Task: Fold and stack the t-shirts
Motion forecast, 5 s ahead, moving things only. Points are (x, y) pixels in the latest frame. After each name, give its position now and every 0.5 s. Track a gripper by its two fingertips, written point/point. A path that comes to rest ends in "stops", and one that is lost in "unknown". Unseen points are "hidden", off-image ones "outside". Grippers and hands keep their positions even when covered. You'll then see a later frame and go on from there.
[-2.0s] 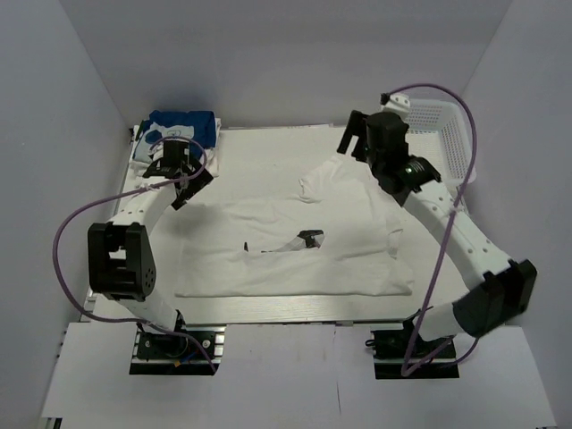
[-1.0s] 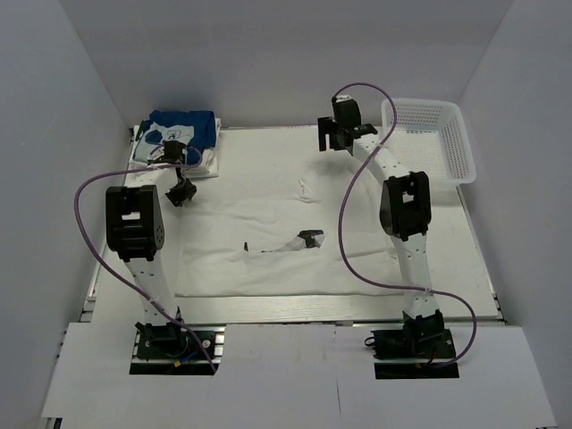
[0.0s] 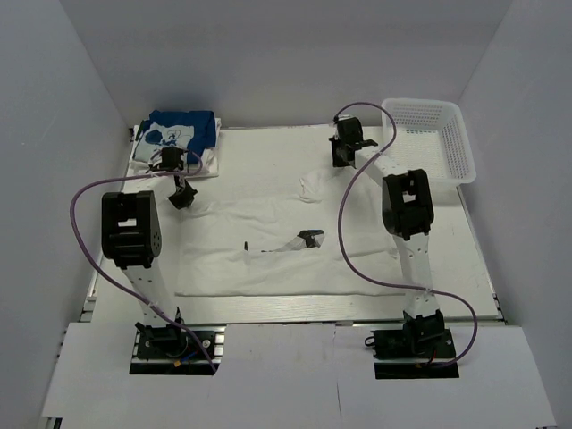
white t-shirt: (299, 237) (299, 237) (295, 245) (295, 254) (295, 259) stops
robot's left gripper: (188, 204)/(188, 204) (189, 201)/(189, 201) (187, 213)/(187, 213) (179, 218)/(179, 218) (166, 259)/(173, 249) (160, 256)/(174, 230) (199, 244)/(216, 225) (197, 249)/(215, 230) (191, 249)/(210, 230) stops
robot's right gripper: (338, 162)/(338, 162) (342, 154)/(342, 154) (364, 188)/(364, 188) (391, 213)/(391, 213) (396, 261)/(401, 264) (372, 241)/(400, 253) (321, 235)/(345, 237) (313, 249)/(336, 246) (304, 289)/(321, 279) (316, 252)/(341, 248) (309, 284)/(330, 277)

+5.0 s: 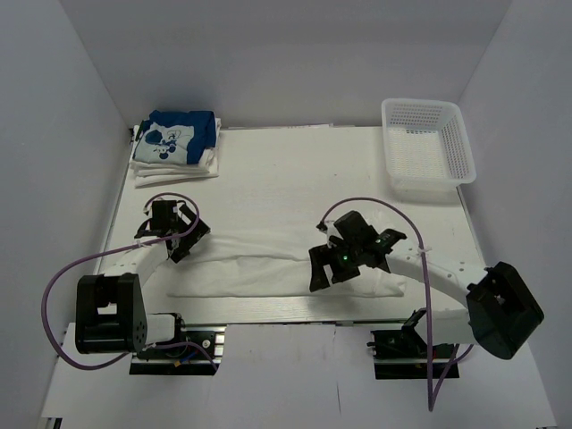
white t-shirt: (290, 260) (288, 260) (285, 254) (271, 222) (271, 216) (276, 214) (294, 215) (294, 216) (294, 215) (297, 205) (298, 204)
robot's left gripper: (187, 251)/(207, 231) (184, 254)/(203, 234) (184, 254)/(204, 234) (200, 260)/(219, 241) (213, 255)/(236, 241) (240, 266)/(267, 261) (278, 303)/(303, 308) (255, 252)/(285, 252) (224, 246)/(251, 235) (229, 265)/(255, 256) (253, 280)/(269, 278)
robot's right gripper: (310, 288)/(331, 281) (319, 264)/(344, 261) (325, 229)/(350, 236) (302, 165)/(324, 171) (308, 167)/(330, 169) (314, 166)/(336, 169) (306, 151)/(326, 154) (311, 159)/(334, 159) (293, 200)/(317, 199) (295, 184)/(318, 185) (295, 212)/(317, 205)

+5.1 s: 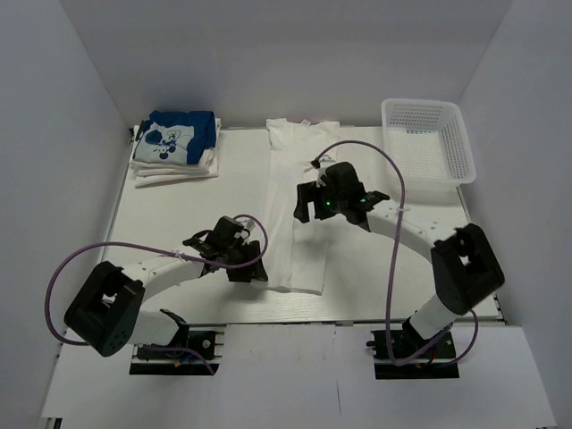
white t-shirt: (298, 204) (298, 204) (298, 205) (299, 208) (300, 194) (301, 184) (301, 179) stops
robot's left gripper: (254, 280)/(268, 279) (258, 288)/(258, 288) (260, 287)/(260, 287) (263, 294)/(263, 294) (276, 243)/(276, 243) (282, 191)/(282, 191) (285, 174)/(285, 174) (268, 166)/(289, 163) (256, 213)/(277, 210) (262, 229)/(273, 227) (273, 222)/(273, 222)
robot's right gripper: (295, 213)/(318, 207) (301, 279)/(323, 266) (306, 295)/(319, 283) (317, 296)/(317, 296) (319, 247)/(319, 247) (321, 201)/(321, 201) (324, 181)/(324, 181) (311, 180)/(336, 176) (310, 210)/(334, 209) (317, 229)/(339, 232) (325, 229)/(330, 230)

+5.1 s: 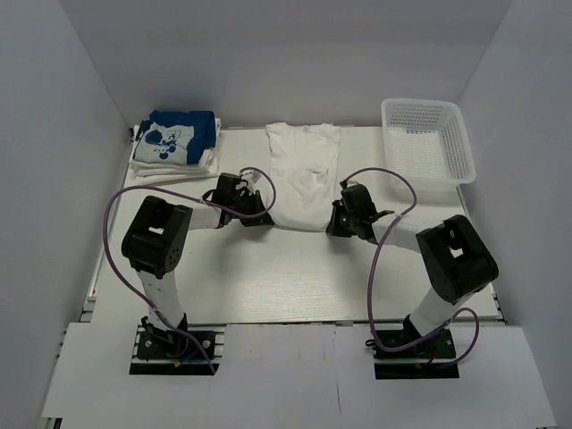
white t-shirt: (301, 178) (302, 182) (298, 194) (287, 202) (286, 196) (287, 194) (287, 193) (288, 193) (295, 195) (302, 204) (259, 169)
robot's left gripper: (273, 222)/(273, 222) (268, 225)/(268, 225) (266, 221)/(266, 221) (260, 194)/(260, 194) (253, 164)/(253, 164) (257, 160)/(257, 160) (246, 171)/(269, 167) (254, 182)/(276, 181) (276, 184)/(282, 184) (288, 187)/(288, 187) (250, 149)/(250, 149)
robot's right gripper: (328, 229)/(329, 230) (328, 226)/(328, 226) (327, 239)/(327, 239) (324, 205)/(324, 205) (317, 166)/(317, 166) (315, 161)/(315, 161) (310, 167)/(330, 172) (321, 177)/(344, 180) (331, 189)/(355, 191) (339, 196)/(363, 199) (352, 195)/(379, 198)

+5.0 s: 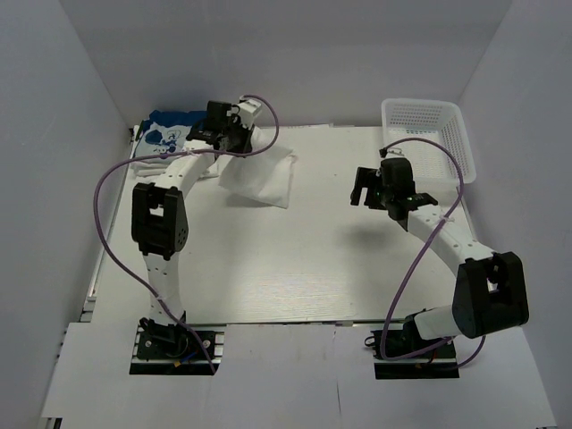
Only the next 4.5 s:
white t-shirt: (260, 170) (203, 146) (198, 141) (192, 123) (189, 119) (182, 121) (176, 128) (174, 131) stops
robot's left gripper: (250, 149)/(250, 149) (197, 122)/(197, 122) (187, 116)/(187, 116) (182, 99)/(182, 99) (177, 96)/(177, 96) (161, 100)/(161, 100) (150, 113)/(150, 113) (131, 109)/(158, 115) (154, 108)/(181, 109) (209, 182)/(231, 182)
robot's right gripper: (352, 195)/(379, 198) (356, 196)/(383, 199) (355, 200)/(382, 203) (354, 202)/(381, 205) (351, 204)/(377, 206) (349, 205)/(375, 207) (349, 213)/(374, 216) (348, 211)/(373, 214) (352, 195)/(379, 199) (362, 212)/(387, 218)

